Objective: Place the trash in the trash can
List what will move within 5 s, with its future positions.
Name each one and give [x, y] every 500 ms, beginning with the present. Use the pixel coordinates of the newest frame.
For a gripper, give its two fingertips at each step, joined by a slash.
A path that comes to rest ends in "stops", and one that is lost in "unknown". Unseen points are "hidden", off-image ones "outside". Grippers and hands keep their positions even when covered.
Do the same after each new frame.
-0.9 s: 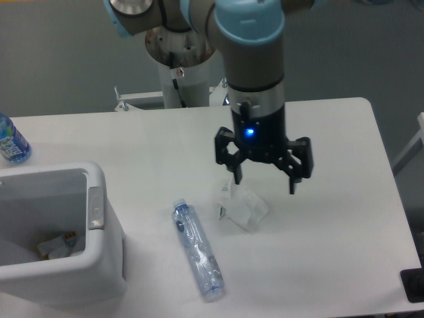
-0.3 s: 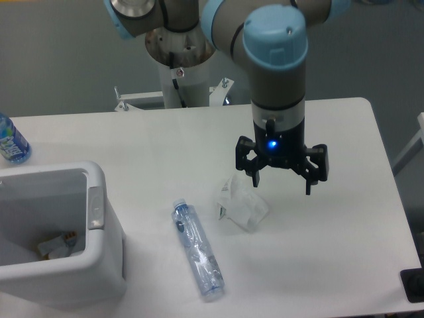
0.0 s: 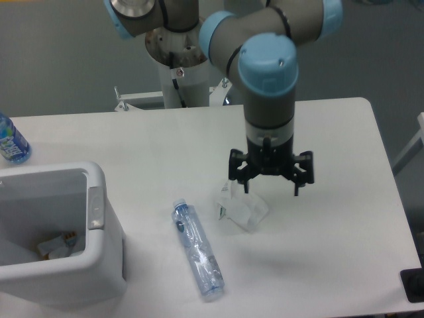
crumpled white wrapper: [242, 206] [242, 206] [242, 206] [259, 210] [276, 213] [229, 222] [128, 221] [83, 233] [58, 240] stops
gripper: [295, 189]/[250, 187] [258, 201]/[220, 200] [264, 214]/[229, 213] [255, 212]/[246, 212] [262, 209]/[262, 209] [235, 212]/[235, 212] [86, 192]/[86, 192] [42, 192]/outside [130, 227]/[72, 221] [233, 261]/[187, 267] [246, 275]/[206, 282]

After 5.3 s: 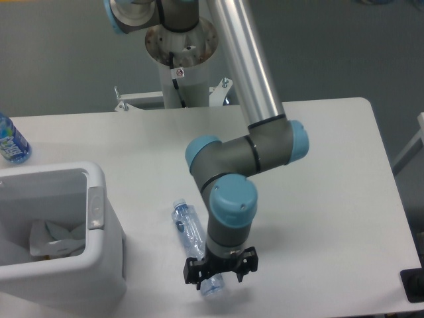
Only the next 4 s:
clear empty plastic bottle: [198, 250] [198, 250] [198, 250] [211, 251] [223, 252] [143, 236] [63, 223] [64, 228] [70, 231]
gripper: [240, 278]/[201, 285] [231, 277]/[194, 283] [224, 276]/[196, 281] [222, 277]/[200, 280] [251, 281]/[222, 285] [203, 267]/[163, 266] [49, 251]/[6, 241] [32, 250]/outside [134, 250]/[67, 243]

